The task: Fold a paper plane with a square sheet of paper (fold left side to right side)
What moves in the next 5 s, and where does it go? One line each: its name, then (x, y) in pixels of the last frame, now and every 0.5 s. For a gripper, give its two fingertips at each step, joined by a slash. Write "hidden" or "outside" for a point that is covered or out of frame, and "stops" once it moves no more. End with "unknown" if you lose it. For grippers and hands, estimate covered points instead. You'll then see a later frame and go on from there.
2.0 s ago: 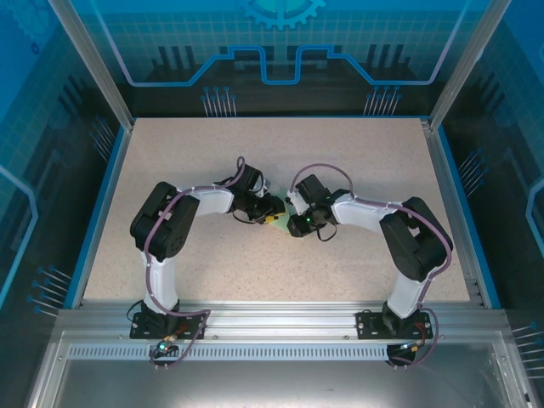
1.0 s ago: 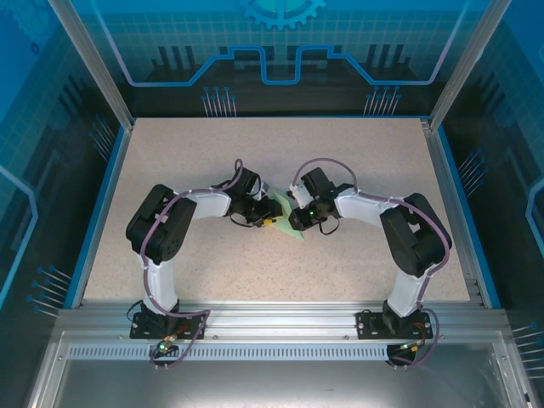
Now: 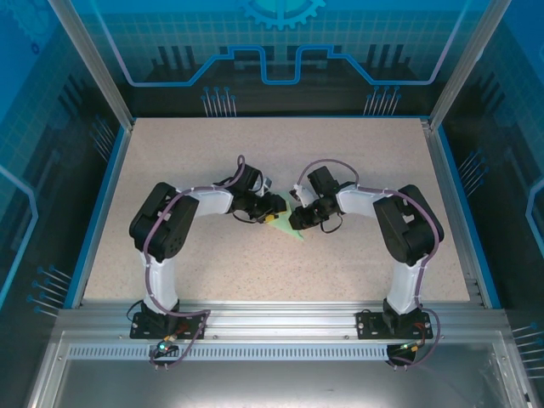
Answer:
robot's left gripper: (277, 217)/(286, 212) (277, 217)/(286, 212) (277, 217)/(286, 212) (277, 217)/(285, 212) (277, 217)/(285, 212) (277, 217)/(286, 212) (277, 217)/(285, 213) (277, 217)/(283, 214) (277, 217)/(283, 214) (275, 213)/(283, 209) (284, 202)/(289, 199)
robot's right gripper: (291, 226)/(293, 225) (290, 225)/(294, 224) (293, 215)/(299, 214) (290, 211)/(295, 211) (291, 211)/(291, 211) (291, 212)/(291, 212) stops

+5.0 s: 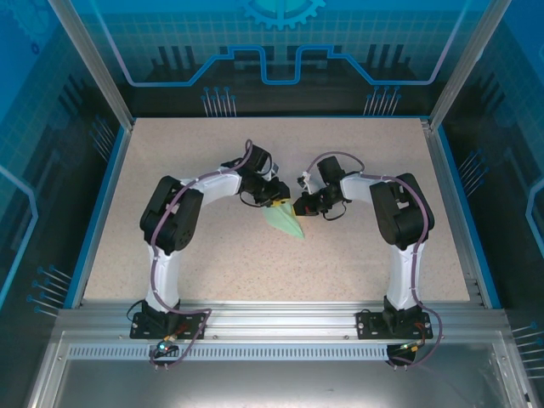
robot's left gripper: (284, 202)/(289, 199) (282, 210)/(287, 207) (282, 210)/(287, 208) (282, 210)/(287, 208) (282, 210)/(287, 208) (282, 210)/(287, 208) (282, 211)/(287, 209) stops
robot's right gripper: (293, 215)/(293, 215) (293, 214)/(293, 214) (293, 207)/(297, 207) (288, 228)/(291, 228) (290, 234)/(293, 234) (292, 236)/(295, 237) (299, 244)/(302, 245) (294, 225)/(294, 225) (289, 227)/(289, 227) (296, 233)/(296, 233) (299, 236)/(299, 236)

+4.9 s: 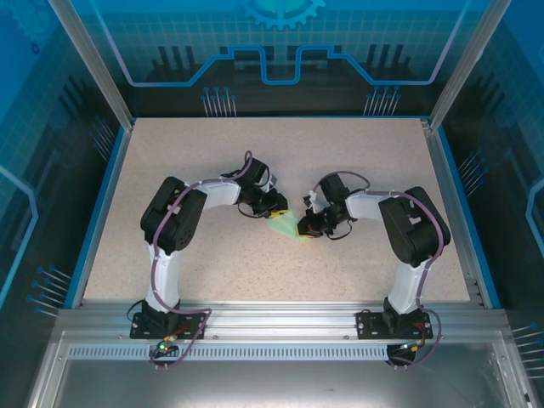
light green folded paper: (283, 218) (283, 218) (283, 218) (284, 218) (284, 218) (284, 219) (284, 219) (284, 219) (286, 215) (292, 191) (299, 167)
robot's left gripper: (281, 213)/(286, 211) (282, 213)/(287, 211) (290, 226)/(294, 224) (289, 226)/(292, 225) (273, 211)/(276, 209) (250, 190)/(253, 188) (235, 201)/(244, 194) (269, 220)/(278, 215) (281, 215)/(288, 211) (286, 210)/(288, 209) (299, 163)/(301, 162)
robot's right gripper: (298, 236)/(298, 236) (298, 236)/(298, 236) (298, 236)/(298, 236) (299, 236)/(299, 236) (299, 236)/(299, 236) (299, 236)/(299, 236) (298, 221)/(310, 222) (306, 222)/(325, 223) (307, 220)/(327, 221) (316, 213)/(336, 217) (326, 200)/(337, 204)

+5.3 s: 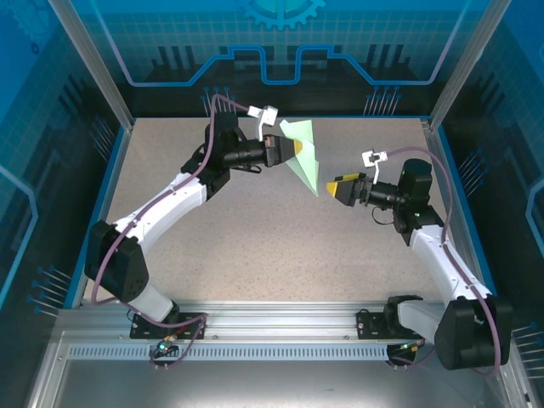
light green folded paper: (303, 153) (304, 161) (304, 161) (305, 164) hidden (292, 207) (295, 208) (297, 211) (298, 213) stops
robot's left gripper: (300, 146)/(302, 146) (304, 154)/(305, 155) (305, 156)/(306, 157) (300, 156)/(307, 160) (242, 147)/(263, 152) (212, 151)/(239, 150) (217, 154)/(244, 153) (265, 194)/(283, 188) (280, 207)/(293, 200) (291, 204)/(292, 203) (293, 203)/(293, 203)
robot's right gripper: (328, 185)/(335, 180) (313, 189)/(318, 182) (309, 187)/(310, 185) (312, 191)/(313, 190) (315, 193)/(318, 192) (308, 217)/(310, 215) (289, 244)/(310, 221) (325, 224)/(350, 224) (323, 221)/(343, 224) (327, 213)/(342, 220) (318, 200)/(325, 204)

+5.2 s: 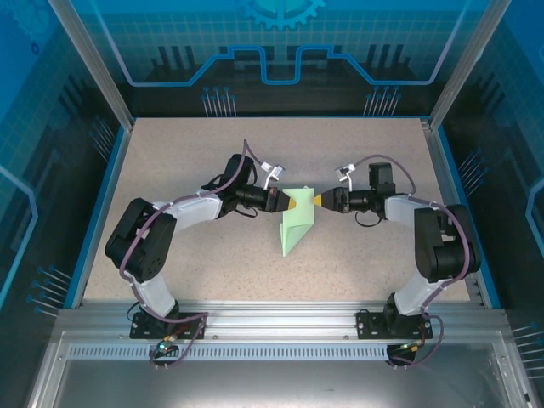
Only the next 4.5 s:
light green folded paper: (297, 218) (297, 220) (298, 223) (298, 226) (297, 228) (297, 230) (297, 230) (295, 231) (291, 232) (280, 227)
robot's left gripper: (294, 205)/(294, 205) (294, 208)/(294, 208) (277, 201)/(289, 202) (281, 231)/(296, 241) (288, 242)/(304, 256) (283, 243)/(297, 257) (285, 245)/(296, 256) (286, 247)/(293, 254) (285, 248)/(289, 251) (277, 243)/(281, 245)
robot's right gripper: (314, 201)/(318, 203) (308, 206)/(309, 207) (310, 212)/(310, 212) (311, 213)/(312, 214) (308, 219)/(308, 219) (308, 218)/(308, 219) (307, 218)/(307, 219) (307, 220)/(308, 221) (307, 215)/(311, 217) (317, 213)/(324, 217)

